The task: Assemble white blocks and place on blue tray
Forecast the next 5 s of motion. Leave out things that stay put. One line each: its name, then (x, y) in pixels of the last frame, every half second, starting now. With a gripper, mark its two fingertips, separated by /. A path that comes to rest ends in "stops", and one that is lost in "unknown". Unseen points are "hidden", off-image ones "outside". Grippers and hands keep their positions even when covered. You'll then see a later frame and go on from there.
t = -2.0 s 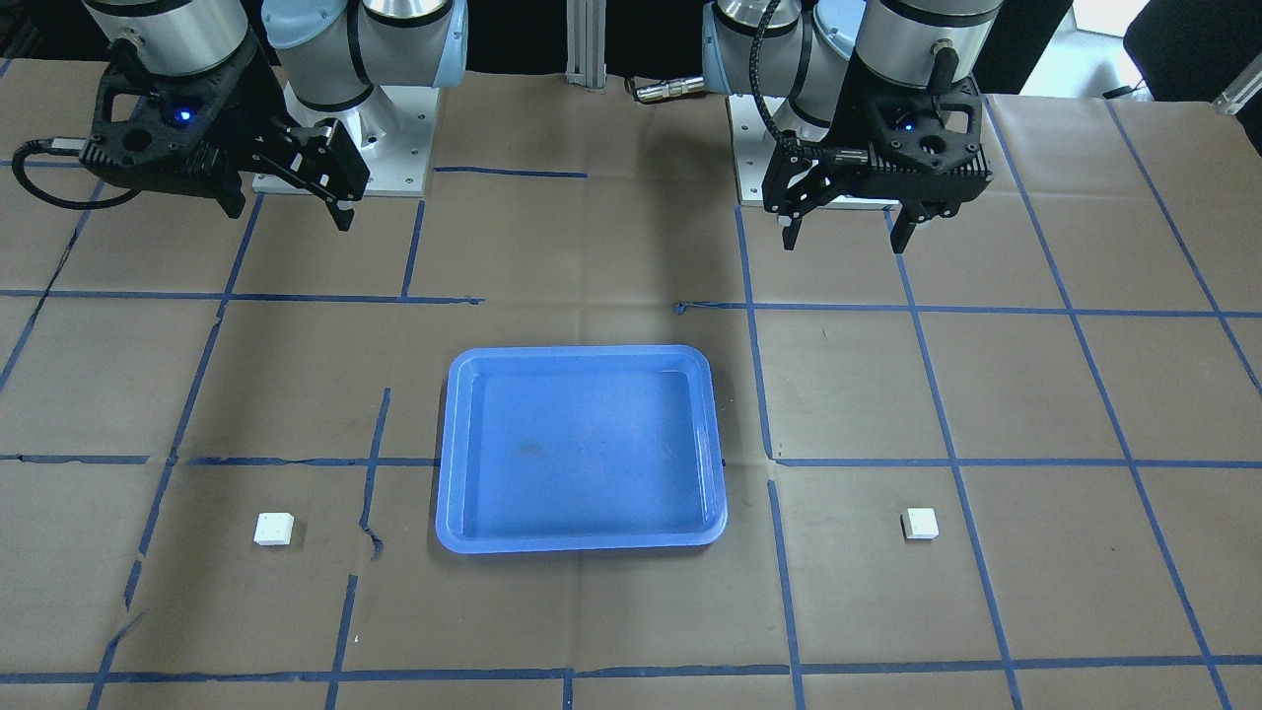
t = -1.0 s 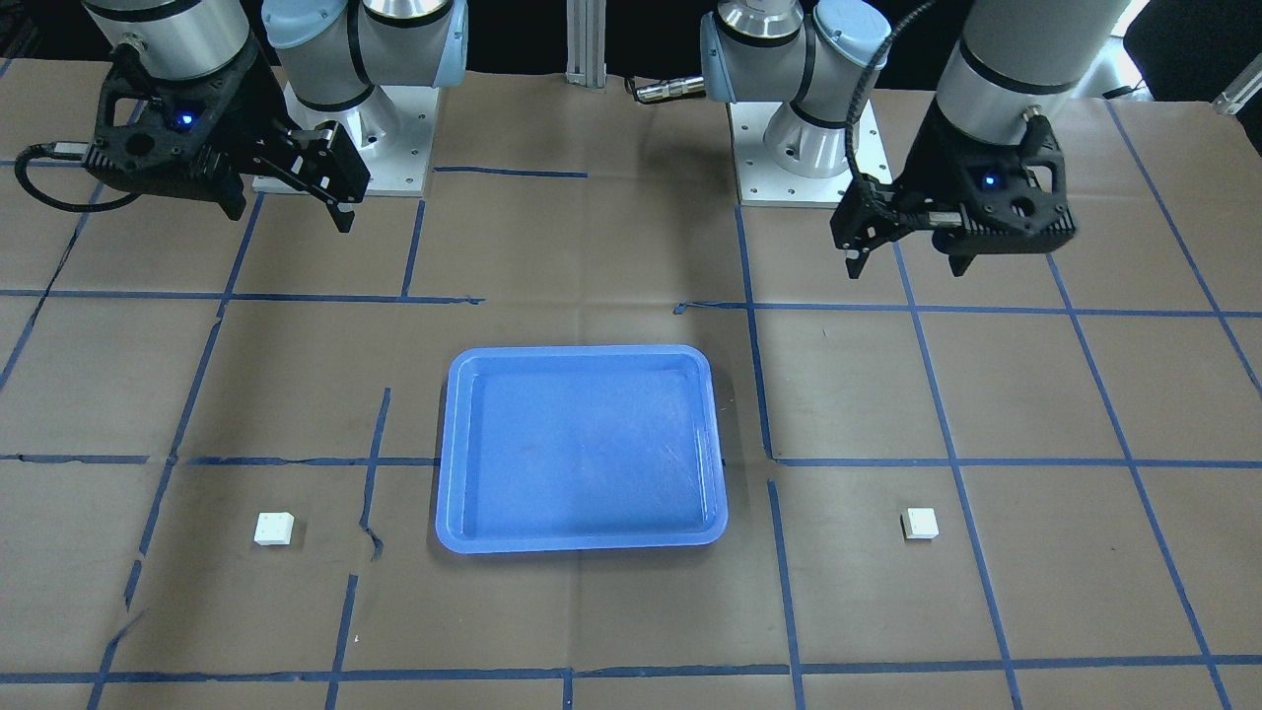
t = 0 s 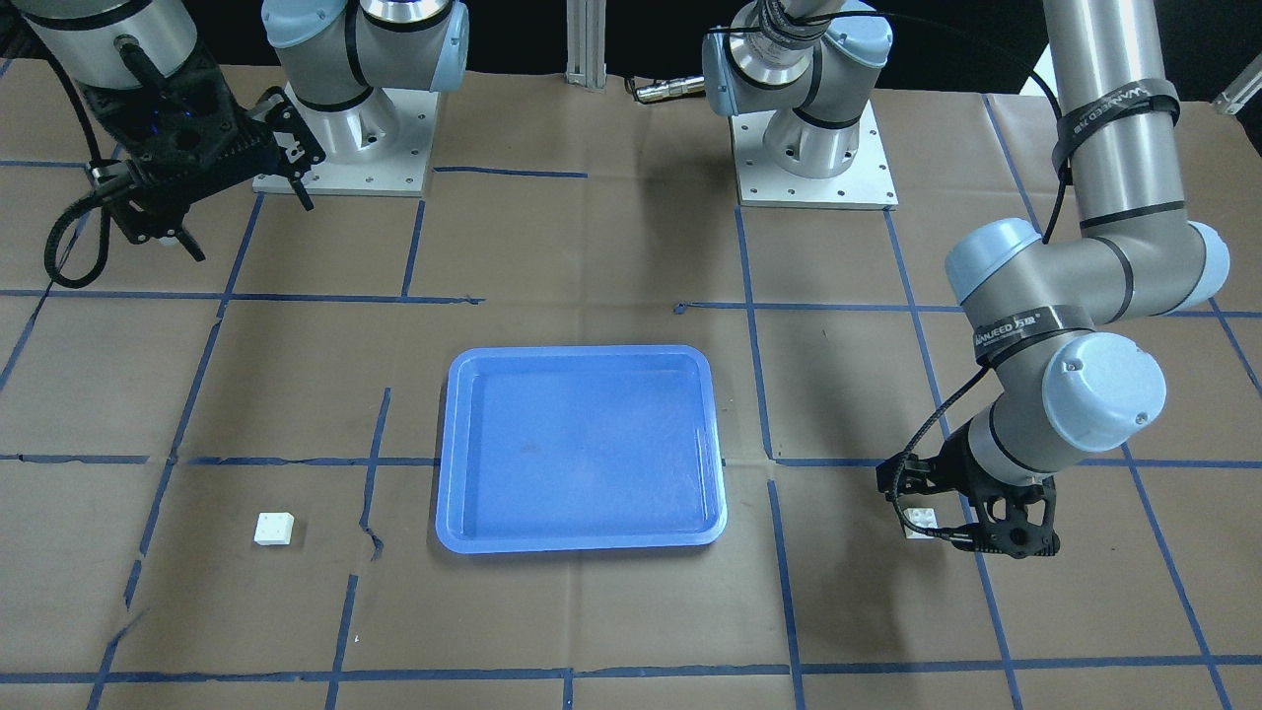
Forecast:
small white block: (919, 523) (919, 524) (919, 526) (889, 519) (782, 493) (675, 467) (612, 449) (590, 440) stops
robot's left gripper: (964, 496)/(889, 491) (951, 516)/(883, 511) (939, 521)/(883, 517) (931, 527)/(903, 523) (840, 523)/(813, 508) (680, 487)/(669, 462) (600, 453)/(598, 427) (590, 445)/(588, 421) (592, 440)/(590, 416) (591, 454)/(588, 407) (609, 407)/(597, 341)
robot's right gripper: (305, 209)/(206, 254) (190, 219)/(133, 300) (171, 307)/(148, 393) (184, 401)/(162, 486) (212, 453)/(190, 534) (253, 468)/(234, 544) (263, 476)/(245, 550) (269, 481)/(251, 554) (278, 485)/(262, 554) (277, 508)/(268, 546) (258, 520)/(250, 549)

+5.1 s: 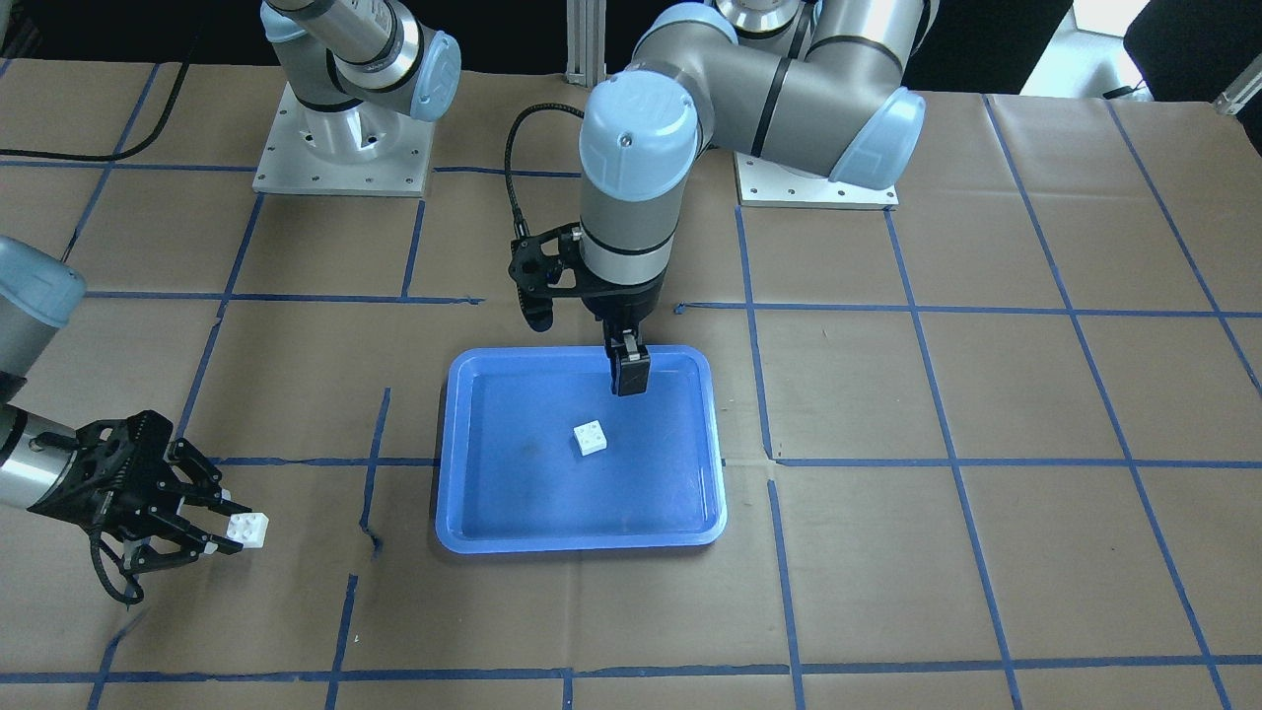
small white block: (246, 529) (268, 500) (367, 456) (465, 411) (511, 419) (546, 428) (555, 430) (559, 435) (562, 437) stops
robot's left gripper: (619, 386)/(604, 319) (693, 299)/(646, 237) (778, 258)/(692, 223) (822, 253)/(728, 228) stops
robot's right gripper: (251, 516)/(243, 546) (254, 463)/(247, 493) (359, 406)/(356, 435) (462, 397)/(460, 424) (521, 408)/(519, 433) (546, 419)/(545, 443) (556, 420)/(556, 443) (557, 423)/(556, 446) (559, 429)/(556, 453) (567, 424)/(565, 448) (568, 423)/(565, 447)

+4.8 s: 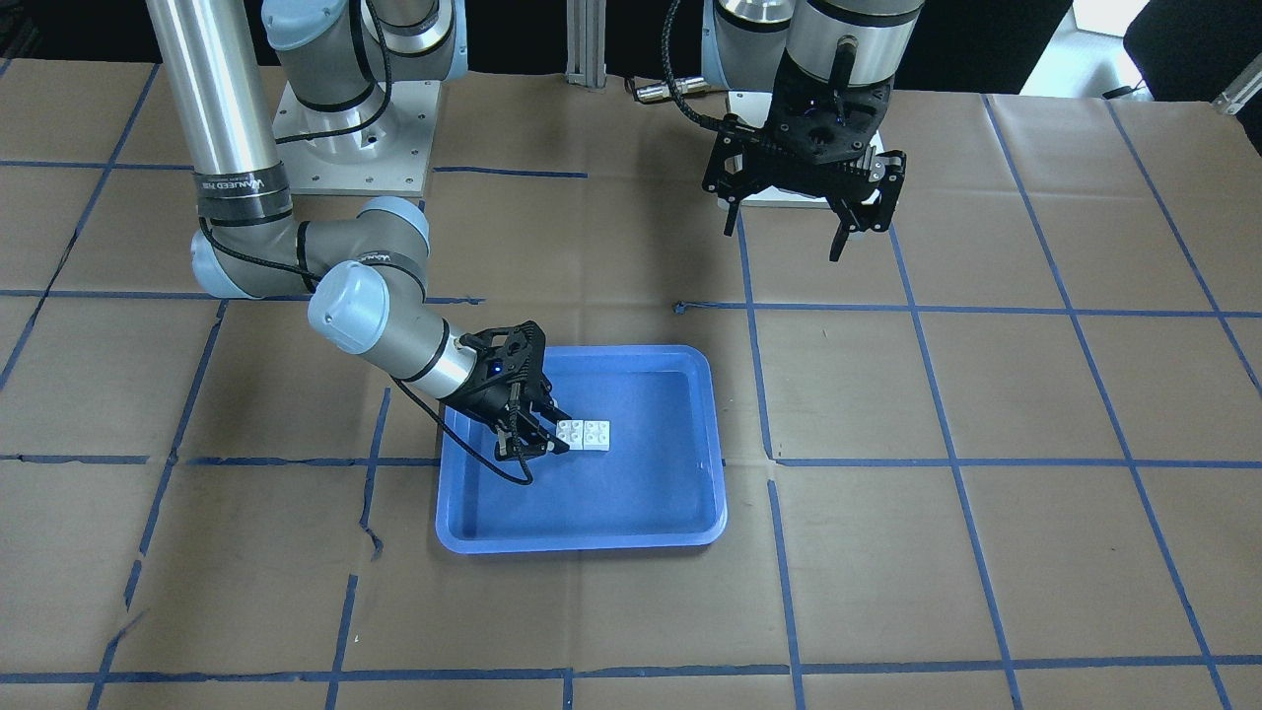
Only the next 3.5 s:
robot's right gripper: (568, 424)/(566, 447) (568, 423)/(565, 446) (568, 422)/(565, 446) (568, 421)/(566, 446) (569, 418)/(567, 447) (566, 415)/(559, 459) (514, 391)/(487, 460) (428, 346)/(353, 402)

